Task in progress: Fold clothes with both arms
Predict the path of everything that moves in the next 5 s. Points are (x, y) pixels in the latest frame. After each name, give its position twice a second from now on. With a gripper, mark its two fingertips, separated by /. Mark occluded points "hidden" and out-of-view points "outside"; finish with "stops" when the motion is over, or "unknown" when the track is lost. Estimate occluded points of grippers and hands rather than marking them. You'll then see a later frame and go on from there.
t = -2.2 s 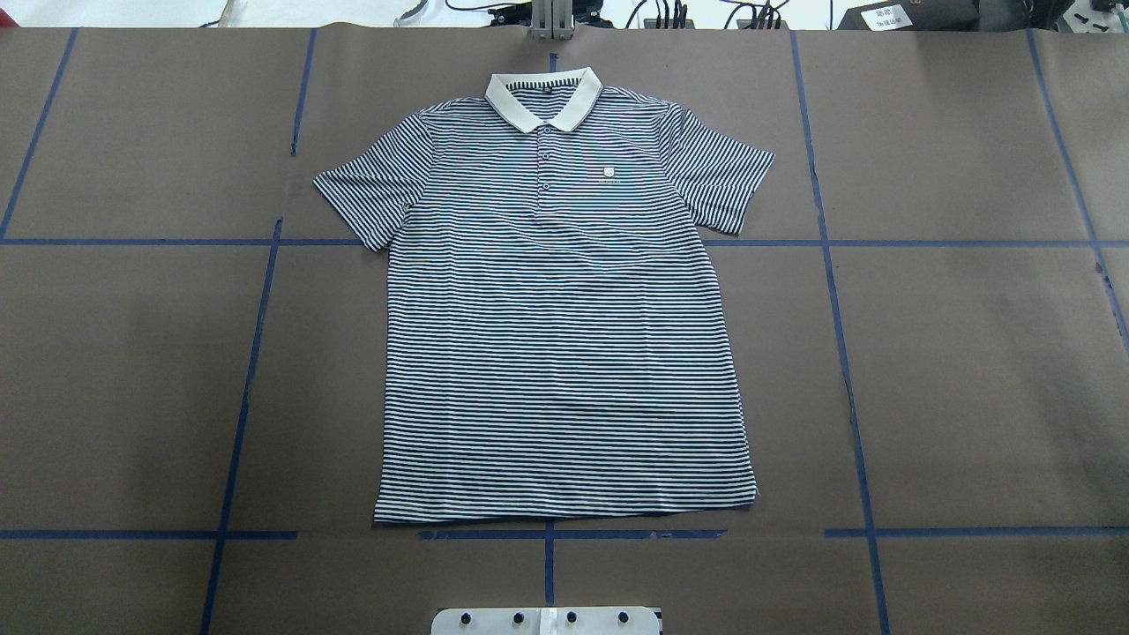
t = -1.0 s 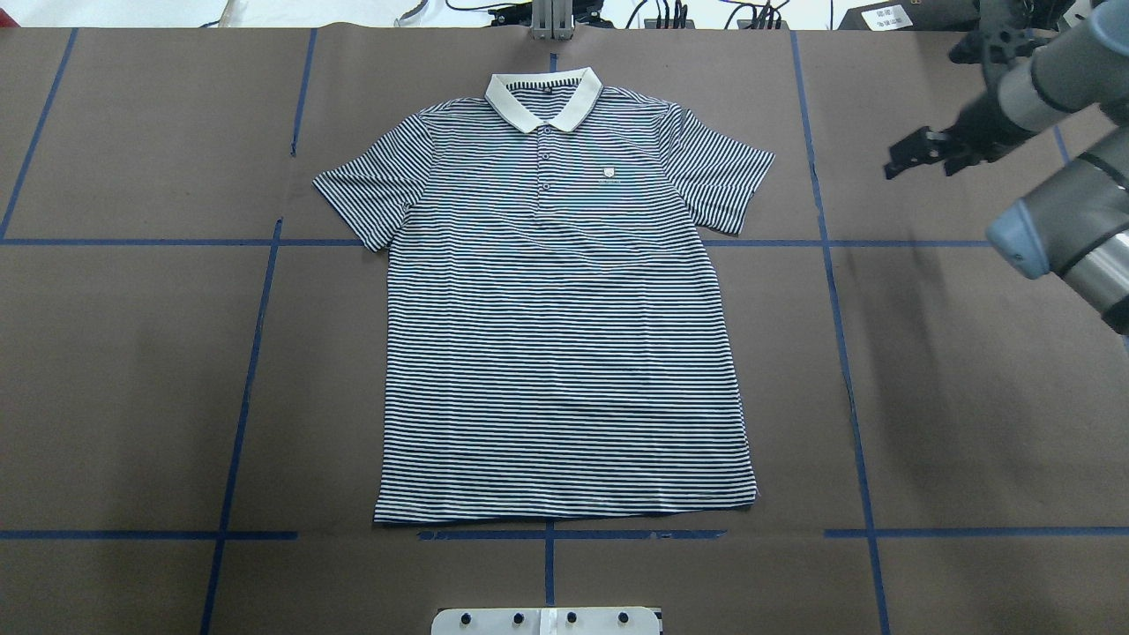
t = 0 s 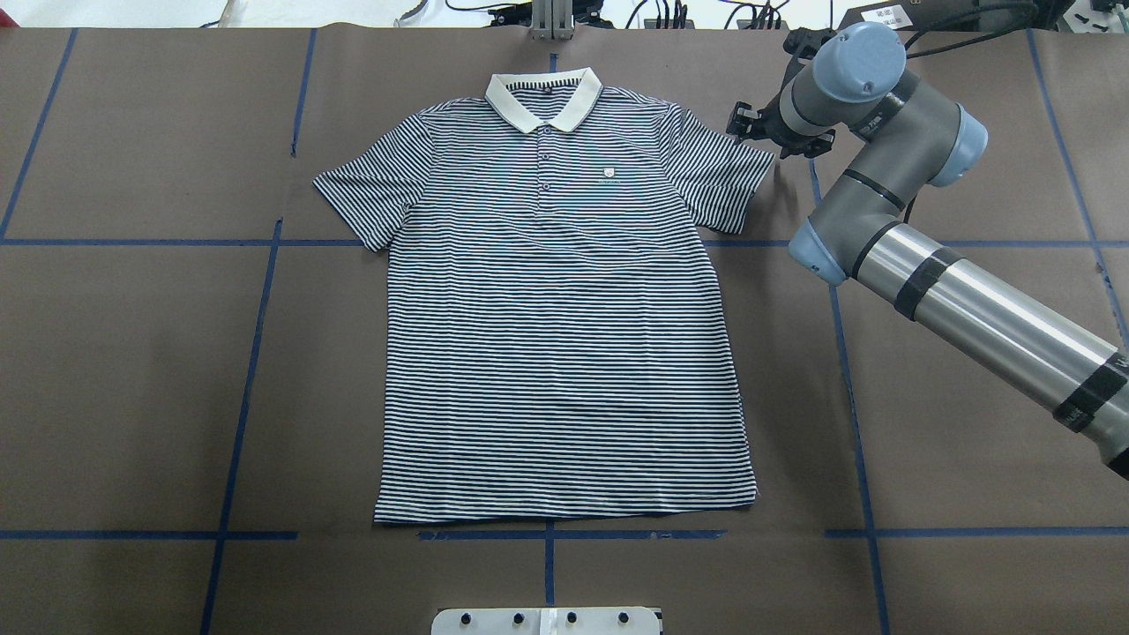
robot's right gripper: (737, 140)/(781, 153) (747, 143)/(779, 153) (754, 150)/(754, 150) (699, 152)/(699, 152) (736, 137)/(762, 146) (757, 146)/(786, 156) (757, 151)/(782, 160) (758, 159)/(769, 162) (720, 148)/(720, 148) (622, 155)/(623, 155) (614, 140)/(629, 145)

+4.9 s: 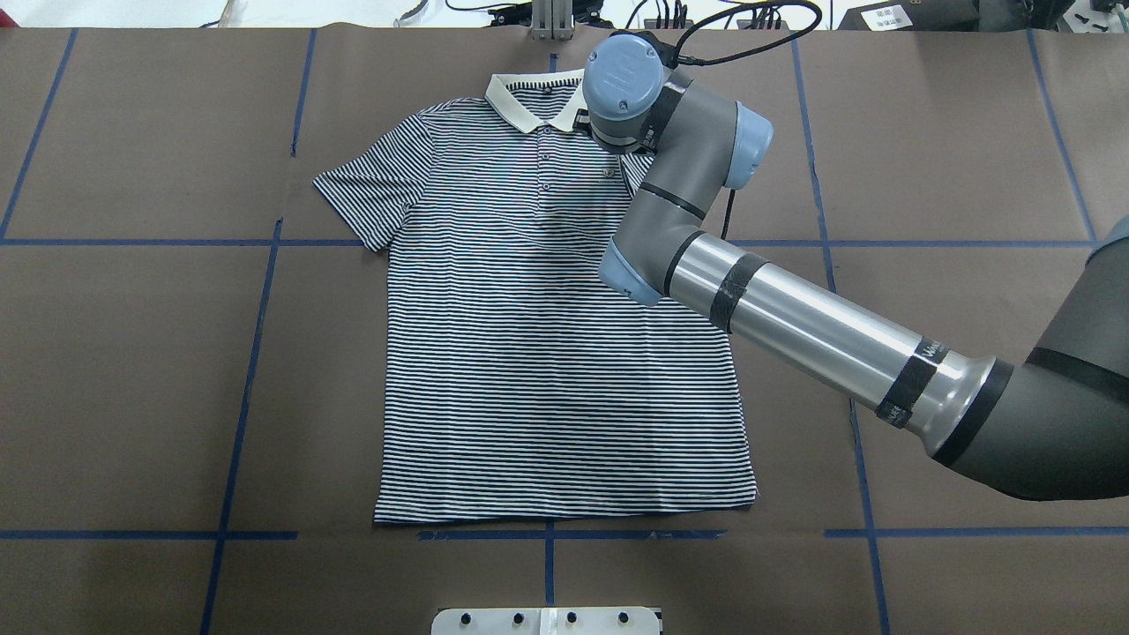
robot's left gripper: outside outside (83, 160)/(139, 158) (236, 172)/(288, 162) (285, 173)/(328, 166) (298, 182)/(334, 176) (312, 184)/(331, 181) (353, 162)/(354, 162) (417, 154)/(418, 154) (436, 144)/(437, 144) (450, 146)/(451, 145)
robot's right gripper: (617, 146)/(621, 147) (598, 118)/(643, 135) (632, 140)/(692, 166) (661, 160)/(723, 186) (673, 167)/(734, 193) stops

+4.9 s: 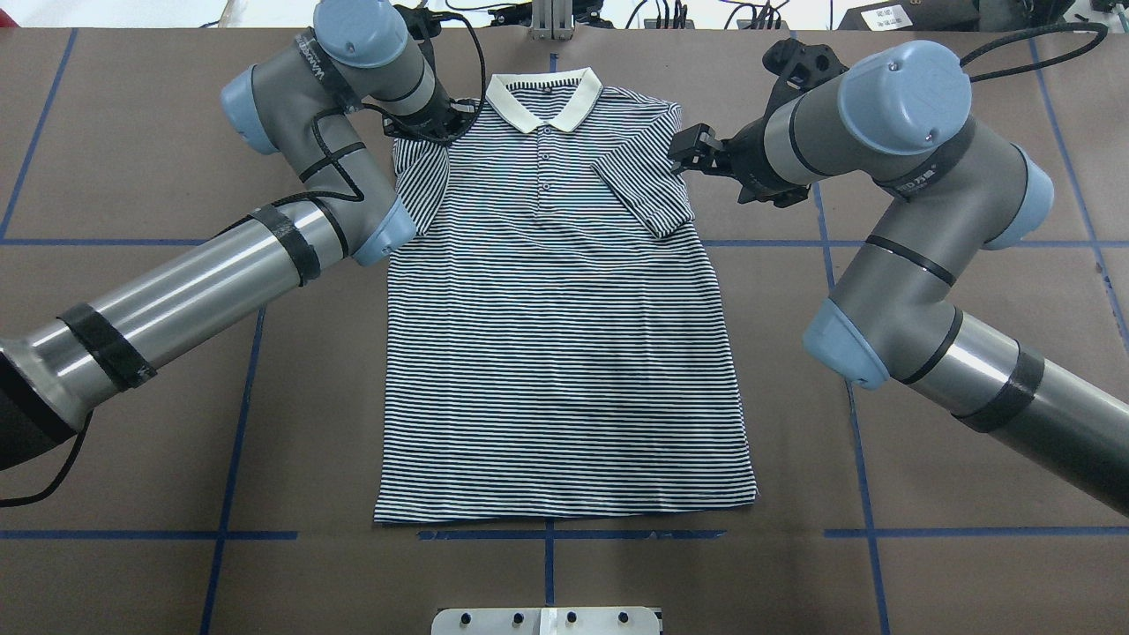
robot's left gripper: (446, 143)/(447, 143) (451, 144)/(473, 141) (445, 172)/(486, 163) (398, 227)/(446, 217) (397, 236)/(446, 225) (398, 236)/(449, 224) (396, 236)/(449, 224) (390, 244)/(448, 226) (381, 374)/(440, 352) (374, 487)/(430, 464) (359, 499)/(410, 479)
robot's right gripper: (676, 168)/(737, 195) (676, 167)/(736, 195) (649, 238)/(707, 274) (664, 399)/(718, 433) (706, 447)/(756, 479) (722, 467)/(766, 494) (743, 488)/(757, 497) (738, 491)/(739, 492) stops

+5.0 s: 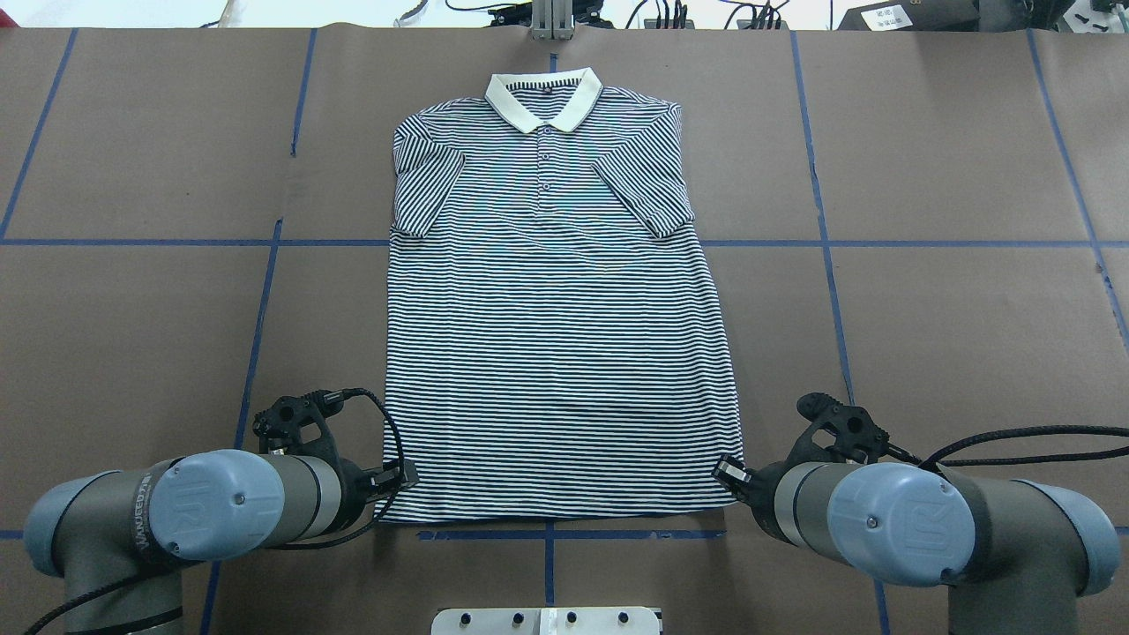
striped polo shirt: (556, 310) (556, 310) (556, 313) (558, 326) (560, 339) (562, 338) (564, 307) (566, 276) (563, 253) (562, 243) (563, 243)
robot's left gripper: (359, 499)/(410, 480) (361, 501)/(403, 485) (371, 504)/(399, 494) (372, 513)/(400, 502) (388, 511)/(388, 510) (383, 566)/(383, 565) (391, 513)/(392, 513) (402, 294)/(402, 294) (387, 177)/(388, 177) (394, 159)/(395, 158) (395, 152)/(408, 148)
robot's right gripper: (739, 490)/(740, 491) (741, 491)/(742, 491) (741, 490)/(741, 491) (740, 490)/(741, 491) (740, 496)/(741, 496) (771, 570)/(772, 571) (779, 484)/(780, 485) (739, 293)/(740, 293) (729, 163)/(730, 163) (709, 149)/(710, 149) (702, 153)/(721, 163)

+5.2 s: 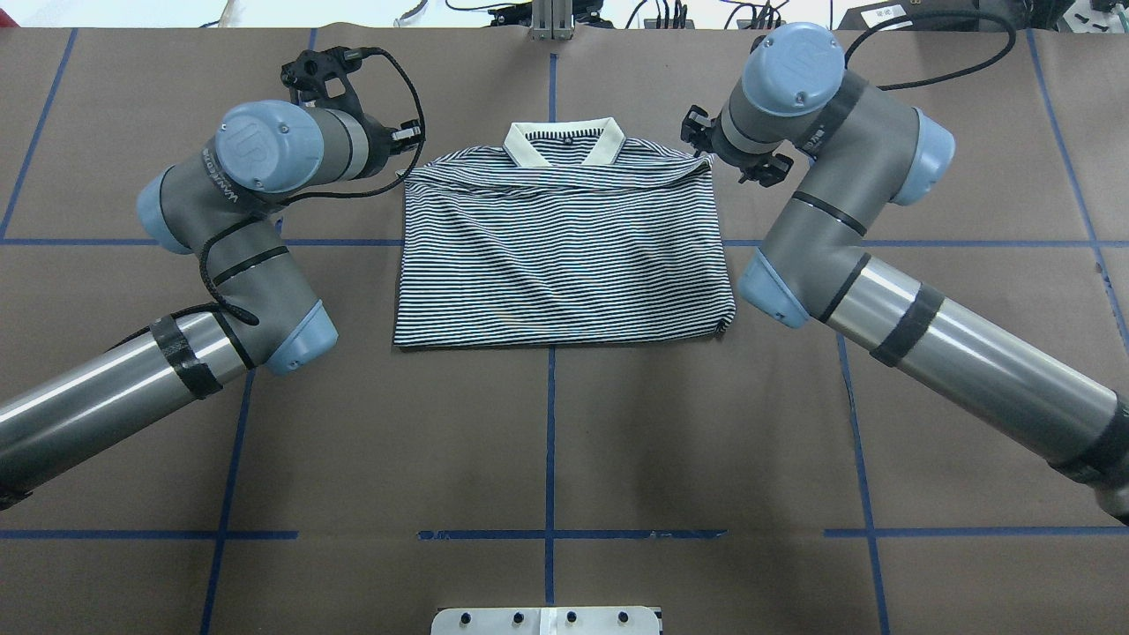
striped polo shirt: (563, 243) (563, 243) (563, 243) (563, 243) (563, 243) (573, 255) (610, 308) (661, 430) (664, 445) stops
robot's left gripper: (393, 149)/(408, 144) (385, 153)/(403, 147) (387, 157)/(405, 151) (383, 160)/(400, 155) (381, 162)/(398, 157) (383, 164)/(399, 159) (394, 162)/(410, 157) (422, 214)/(440, 209) (430, 300)/(458, 288) (434, 397)/(470, 383) (442, 430)/(480, 417)
robot's right gripper: (704, 160)/(736, 178) (699, 268)/(741, 302) (702, 319)/(742, 350) (715, 308)/(741, 331) (729, 317)/(729, 317) (739, 326)/(739, 326) (768, 448)/(768, 448) outside (762, 601)/outside (764, 460)/(825, 515) (771, 439)/(831, 493)

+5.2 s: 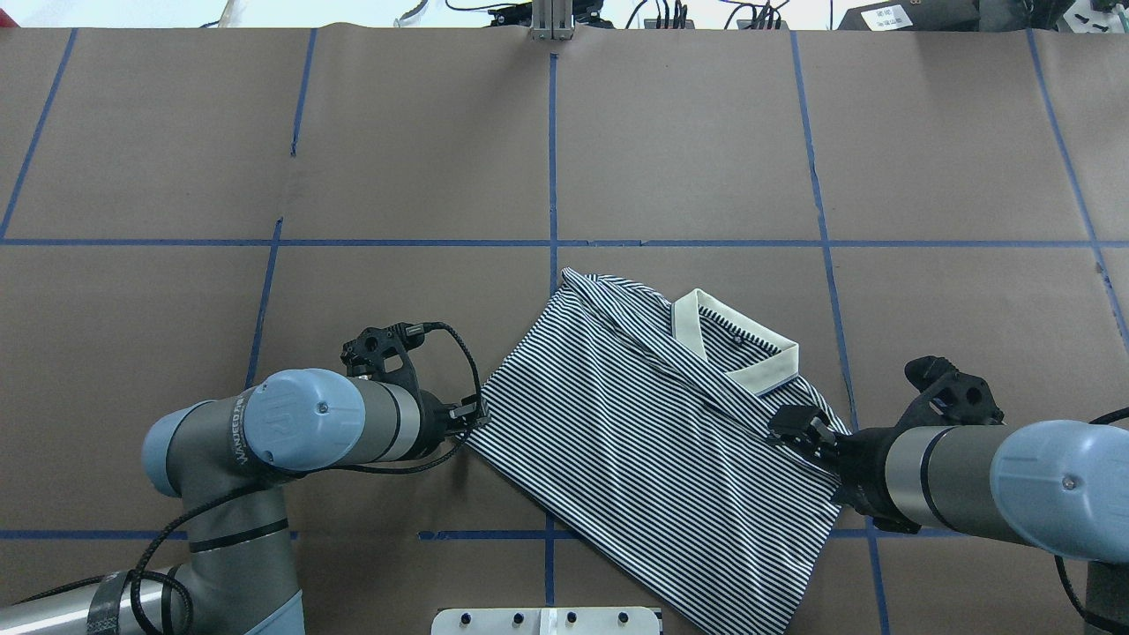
striped polo shirt: (665, 448) (665, 448) (665, 448) (665, 448) (655, 446) (621, 407) (569, 341) (546, 313) (531, 296) stops
robot's left gripper: (445, 431)/(482, 419) (447, 433)/(483, 420) (445, 432)/(480, 420) (451, 427)/(473, 420) (449, 407)/(451, 407) (431, 294)/(433, 294) (449, 178)/(450, 178) (396, 131)/(405, 130) (348, 143)/(368, 141) (334, 162)/(355, 159) (337, 166)/(359, 163)
robot's right gripper: (772, 437)/(832, 491) (775, 436)/(834, 490) (776, 437)/(835, 490) (777, 437)/(836, 490) (777, 437)/(835, 490) (778, 420)/(835, 474) (784, 394)/(838, 450) (729, 359)/(781, 413) (622, 357)/(684, 395) (583, 411)/(655, 416) (568, 428)/(636, 416)

